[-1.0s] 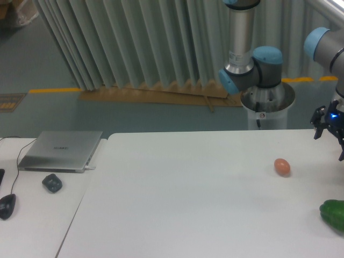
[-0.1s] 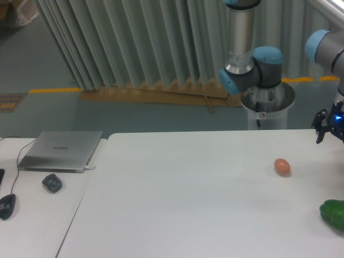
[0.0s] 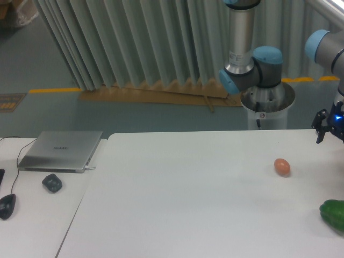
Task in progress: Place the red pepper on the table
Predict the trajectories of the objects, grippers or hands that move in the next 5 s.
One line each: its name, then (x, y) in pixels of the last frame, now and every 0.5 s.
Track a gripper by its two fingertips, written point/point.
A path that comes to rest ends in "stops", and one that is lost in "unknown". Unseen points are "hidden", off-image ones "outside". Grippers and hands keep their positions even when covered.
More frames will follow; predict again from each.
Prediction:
gripper: outside/(320, 143) outside/(324, 142) outside outside outside outside outside outside outside outside (319, 193)/(311, 187)

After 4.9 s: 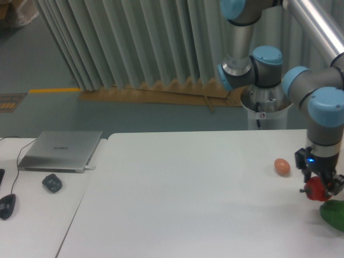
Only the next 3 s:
red bell pepper: (318, 189) (300, 199) (292, 204) (269, 195) stops
gripper: (324, 192)/(316, 186) (303, 203)/(295, 198) (308, 207)/(288, 194) (312, 204)/(286, 187) (337, 190)/(309, 173) outside outside

